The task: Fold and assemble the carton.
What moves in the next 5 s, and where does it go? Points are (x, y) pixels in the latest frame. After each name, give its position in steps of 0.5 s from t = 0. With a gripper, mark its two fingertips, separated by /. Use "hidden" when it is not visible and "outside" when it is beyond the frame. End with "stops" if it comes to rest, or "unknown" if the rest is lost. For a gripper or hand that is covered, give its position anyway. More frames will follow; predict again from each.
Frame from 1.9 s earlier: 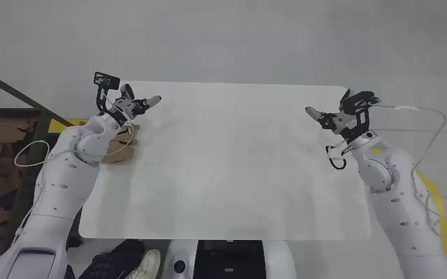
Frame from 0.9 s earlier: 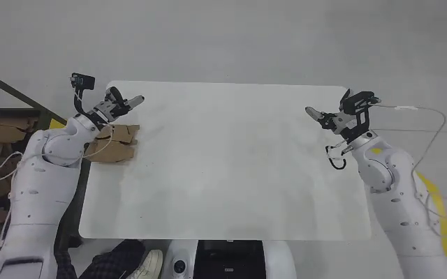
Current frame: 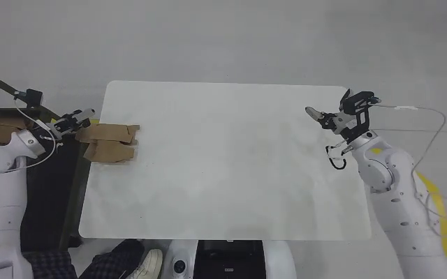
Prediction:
brown cardboard carton: (110, 142) (110, 142) (110, 142) (110, 142) (110, 142) (110, 141) (113, 135) (117, 123) (137, 109) (171, 106) (206, 113)
robot's left gripper: (87, 116)/(93, 110) (91, 118)/(98, 110) (58, 122)/(69, 104) (60, 134)/(73, 114) (71, 139)/(86, 119) (81, 137)/(91, 123) (84, 121)/(84, 119) (85, 103)/(85, 103) (110, 80)/(110, 80) (153, 74)/(153, 74) (195, 78)/(195, 78)

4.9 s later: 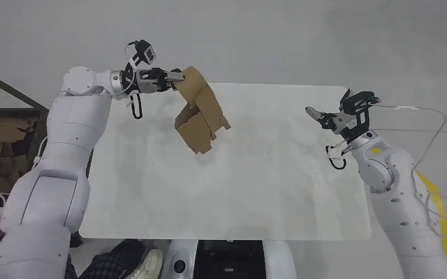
brown cardboard carton: (200, 111) (228, 120) stops
robot's left gripper: (186, 77)/(186, 77) (220, 85)/(220, 85) stops
robot's right gripper: (305, 110)/(342, 92) (305, 110)/(342, 92) (305, 110)/(342, 92) (305, 110)/(342, 92) (305, 110)/(342, 92) (305, 110)/(342, 92) (297, 118)/(324, 104) (278, 134)/(287, 127) (267, 145)/(271, 135) (257, 148)/(260, 141) (248, 139)/(245, 136)

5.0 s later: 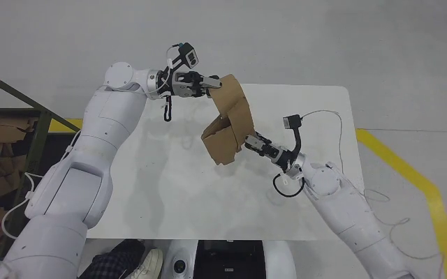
brown cardboard carton: (230, 121) (231, 119) (231, 122) (230, 126) (228, 126) (235, 115) (245, 101) (248, 96) (250, 94) (249, 95) (245, 107)
robot's left gripper: (223, 85)/(223, 85) (223, 85)/(223, 85) (223, 85)/(223, 85) (223, 85)/(223, 85) (223, 85)/(223, 85) (222, 95)/(215, 72) (220, 97)/(212, 69) (228, 104)/(223, 79) (232, 111)/(230, 89) (238, 102)/(238, 101) (228, 104)/(228, 104)
robot's right gripper: (248, 139)/(245, 136) (250, 141)/(240, 135) (266, 141)/(250, 133) (256, 141)/(248, 137) (247, 139)/(247, 139) (246, 141)/(246, 141) (261, 117)/(261, 117) (259, 111)/(259, 111) (262, 109)/(262, 109) (258, 111)/(258, 111) (275, 108)/(265, 118)

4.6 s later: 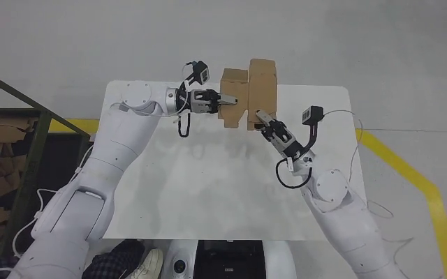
brown cardboard carton: (249, 95) (244, 110) (240, 124) (235, 139) (238, 139) (247, 123) (259, 106) (258, 106) (258, 106) (253, 110) (245, 117)
robot's left gripper: (238, 101)/(238, 101) (224, 106)/(224, 106) (229, 127)/(229, 127) (221, 137)/(222, 137) (220, 141)/(220, 141) (215, 128)/(214, 113) (218, 110)/(213, 84) (224, 103)/(221, 79) (230, 99)/(230, 89) (232, 95)/(232, 93) (226, 98)/(226, 98)
robot's right gripper: (257, 111)/(256, 113) (276, 110)/(265, 120) (273, 123)/(260, 132) (274, 122)/(260, 131) (255, 131)/(253, 132) (267, 114)/(266, 114) (274, 110)/(274, 110) (273, 110)/(273, 110) (272, 111)/(272, 111) (272, 110)/(272, 110) (287, 110)/(279, 119)

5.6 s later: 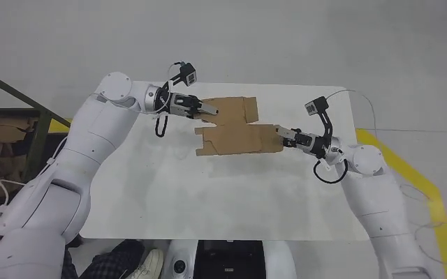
brown cardboard carton: (237, 128) (237, 133) (237, 133) (238, 134) (240, 134) (242, 133) (242, 134) (239, 136) (237, 137) (237, 136) (238, 133)
robot's left gripper: (219, 113)/(219, 112) (222, 117)/(222, 117) (223, 118)/(223, 118) (224, 119)/(224, 119) (216, 117)/(218, 105) (212, 119)/(210, 101) (214, 118)/(211, 98) (217, 119)/(216, 100) (218, 119)/(220, 102) (223, 117)/(227, 110) (225, 114)/(225, 114)
robot's right gripper: (278, 130)/(268, 133) (265, 141)/(259, 143) (260, 144)/(256, 145) (256, 146)/(256, 146) (259, 143)/(259, 143) (259, 144)/(259, 144) (258, 145)/(258, 145) (256, 147)/(256, 147) stops

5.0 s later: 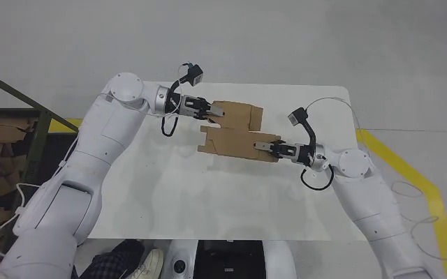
brown cardboard carton: (238, 133) (231, 130) (226, 129) (229, 134) (232, 139) (240, 142) (242, 145) (243, 146) (243, 148) stops
robot's left gripper: (225, 114)/(225, 114) (224, 113)/(224, 113) (225, 118)/(225, 118) (230, 124)/(230, 124) (232, 128)/(232, 128) (233, 131)/(233, 131) (233, 135)/(233, 135) (230, 135)/(231, 125) (226, 133)/(219, 114) (232, 140)/(227, 122) (233, 141)/(234, 127)
robot's right gripper: (254, 144)/(254, 145) (266, 137)/(268, 137) (285, 132)/(272, 129) (266, 137)/(251, 137) (265, 132)/(246, 136) (250, 136)/(245, 137) (245, 141)/(244, 141) (244, 141)/(244, 141) (242, 143)/(242, 143) (238, 144)/(238, 144) (237, 145)/(237, 145)

